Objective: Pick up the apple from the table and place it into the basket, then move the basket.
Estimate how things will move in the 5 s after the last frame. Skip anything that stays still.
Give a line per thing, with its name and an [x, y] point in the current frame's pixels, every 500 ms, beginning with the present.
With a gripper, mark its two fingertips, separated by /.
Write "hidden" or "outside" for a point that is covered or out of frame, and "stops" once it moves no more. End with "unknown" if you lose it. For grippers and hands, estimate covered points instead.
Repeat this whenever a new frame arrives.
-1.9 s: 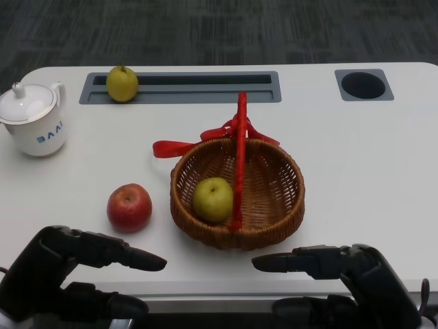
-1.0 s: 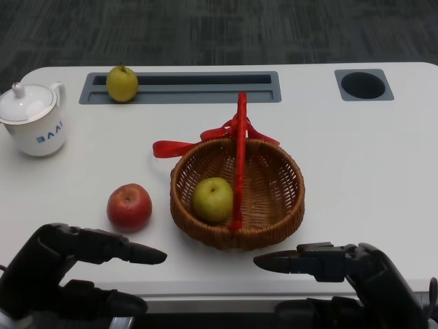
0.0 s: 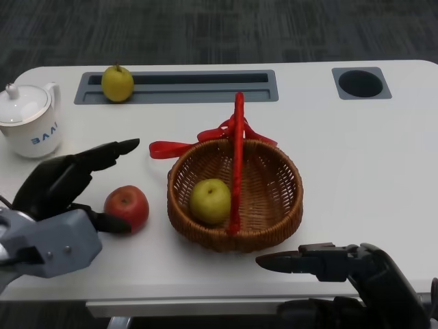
red apple: [129, 208] [129, 208] [129, 208] [129, 208] [130, 207] [133, 205] [135, 187] [136, 159] [157, 153] [195, 168] [208, 181]
left gripper: [130, 227]/[139, 141] [132, 233]/[157, 175] [127, 231]/[150, 173] [123, 226]/[144, 162] [128, 227]/[148, 167] [137, 225]/[157, 175] [143, 212]/[162, 157] [148, 193]/[166, 126] [169, 194]/[192, 123] [201, 209]/[233, 142] [209, 217]/[246, 159]
right gripper: [278, 311]/[257, 260] [279, 315]/[258, 263] [279, 318]/[258, 265] [281, 326]/[260, 270] [284, 328]/[263, 277] [286, 328]/[264, 280] [285, 328]/[263, 279] [283, 328]/[262, 278] stops

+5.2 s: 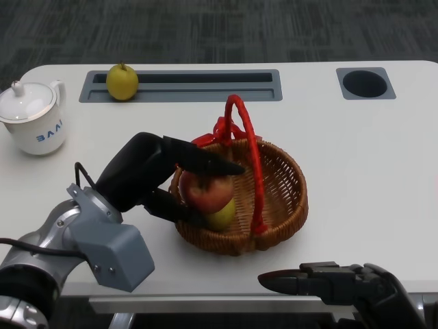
red apple: [207, 188] [257, 200] [259, 196] [252, 192] [251, 191] [250, 192] [251, 191] [253, 191] [249, 190] [247, 176] [264, 155]
wicker basket with red handle: [240, 193] [241, 193] [242, 193] [242, 193] [241, 193] [240, 193] [241, 193] [247, 192] [240, 192] [239, 178] [256, 151]
yellow-green pear: [215, 208] [216, 208] [216, 210] [215, 212] [214, 211] [213, 212] [215, 212] [224, 214] [220, 215] [218, 200] [229, 172]
left gripper: [206, 222]/[244, 171] [196, 235]/[237, 138] [176, 232]/[214, 120] [158, 231]/[192, 122] [149, 238]/[181, 144] [148, 241]/[179, 149] [146, 241]/[177, 149] [147, 245]/[178, 152] [150, 248]/[178, 156] [149, 246]/[174, 155] [150, 243]/[172, 151]
right gripper: [281, 328]/[259, 279] [282, 328]/[260, 277] [306, 307]/[285, 255] [324, 286]/[301, 232] [325, 273]/[292, 213] [315, 254]/[275, 198] [309, 254]/[267, 210] [313, 244]/[271, 208] [299, 240]/[257, 212] [294, 215]/[257, 194] [302, 167]/[274, 141]

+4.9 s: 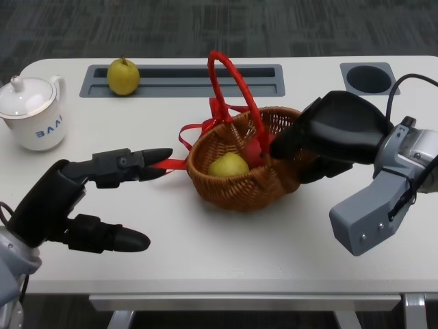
red apple: [264, 155] hidden hidden [305, 162] [302, 159] [300, 158] [299, 158] [298, 158] [301, 158] [302, 158] [305, 158]
wicker basket with red handle: [252, 155] [271, 137] [286, 149] [292, 159] [293, 159] [293, 159] [292, 159] [291, 159] [292, 159] [289, 160] [287, 159]
yellow-green pear: [229, 172] hidden hidden [283, 188] [285, 188] [285, 188] [284, 188] [283, 188] [283, 186] [280, 184] [276, 183]
left gripper: [150, 243]/[172, 151] [149, 243]/[171, 151] [144, 250]/[165, 157] [142, 254]/[163, 160] [143, 253]/[165, 160] [142, 252]/[164, 159] [143, 252]/[166, 159] [144, 252]/[168, 158] [144, 253]/[167, 160] [143, 255]/[165, 163] [143, 253]/[165, 163]
right gripper: [298, 179]/[271, 151] [314, 120]/[285, 100] [332, 98]/[307, 78] [333, 107]/[310, 89] [331, 126]/[297, 106] [371, 167]/[312, 110] [386, 185]/[310, 129] [367, 215]/[300, 165] [347, 219]/[290, 171] [330, 215]/[286, 167] [317, 216]/[281, 170]

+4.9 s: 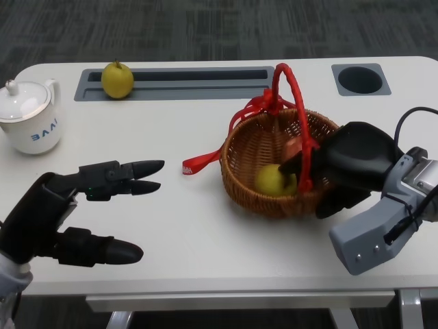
red apple: [303, 157] [311, 161] [316, 164] [329, 153] hidden hidden hidden hidden hidden [378, 149] [377, 150]
wicker basket with red handle: [285, 159] [293, 159] [298, 161] [310, 147] [321, 131] [339, 120] [381, 107] [378, 110] [374, 123] [373, 129] [373, 129]
yellow-green pear: [275, 183] [281, 183] [286, 184] [296, 168] [304, 150] [320, 134] [356, 112] [357, 114] [355, 125] hidden hidden
left gripper: [143, 254]/[164, 163] [144, 251]/[166, 164] [145, 248]/[167, 170] [143, 246]/[165, 177] [132, 268]/[155, 200] [115, 317]/[143, 242] [108, 325]/[136, 254] [106, 328]/[136, 266] [116, 328]/[145, 271] [123, 328]/[152, 269] [129, 319]/[158, 255]
right gripper: [318, 215]/[279, 169] [316, 219]/[290, 173] [317, 224]/[297, 178] [318, 207]/[306, 167] [320, 185]/[311, 149] [335, 161]/[324, 124] [373, 134]/[364, 101] [371, 138]/[362, 101] [355, 148]/[355, 113] [332, 154]/[336, 103] [325, 176]/[324, 108]

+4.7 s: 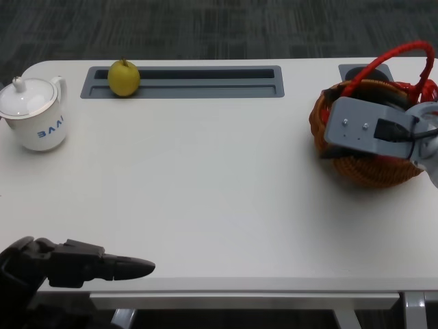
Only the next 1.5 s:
left gripper: [125, 328]/[155, 266] [131, 312]/[161, 248] [137, 295]/[167, 230] [142, 278]/[173, 212]
right gripper: [320, 155]/[325, 94] [328, 189]/[323, 117] [335, 224]/[321, 141] [343, 258]/[318, 164]

